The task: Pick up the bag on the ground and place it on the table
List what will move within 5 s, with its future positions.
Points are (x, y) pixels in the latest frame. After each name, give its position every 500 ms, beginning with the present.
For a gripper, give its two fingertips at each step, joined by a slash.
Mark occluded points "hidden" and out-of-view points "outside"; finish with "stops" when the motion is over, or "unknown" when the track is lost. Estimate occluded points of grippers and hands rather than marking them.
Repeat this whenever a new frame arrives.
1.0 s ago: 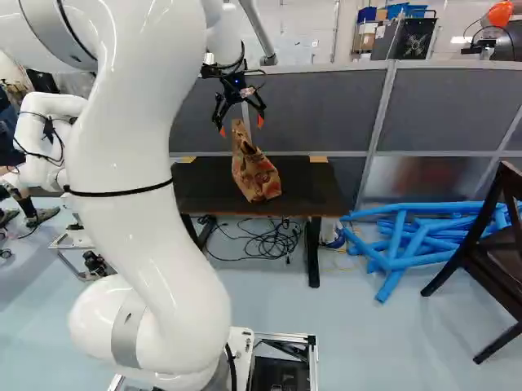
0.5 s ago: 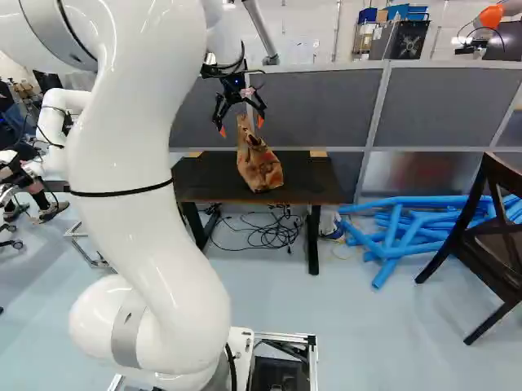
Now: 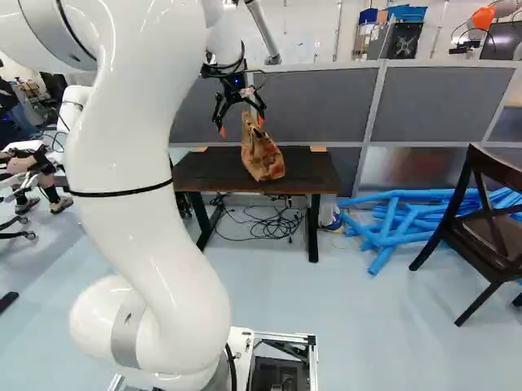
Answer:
black gripper with orange fingertips: (224, 137)/(261, 128) (224, 137)/(261, 128) (224, 137)/(261, 128) (225, 139)/(261, 130) (226, 142)/(262, 133) (228, 148)/(264, 138) (230, 156)/(265, 144) (229, 162)/(266, 151) (228, 169)/(266, 158) (228, 178)/(267, 168) (228, 188)/(267, 177)

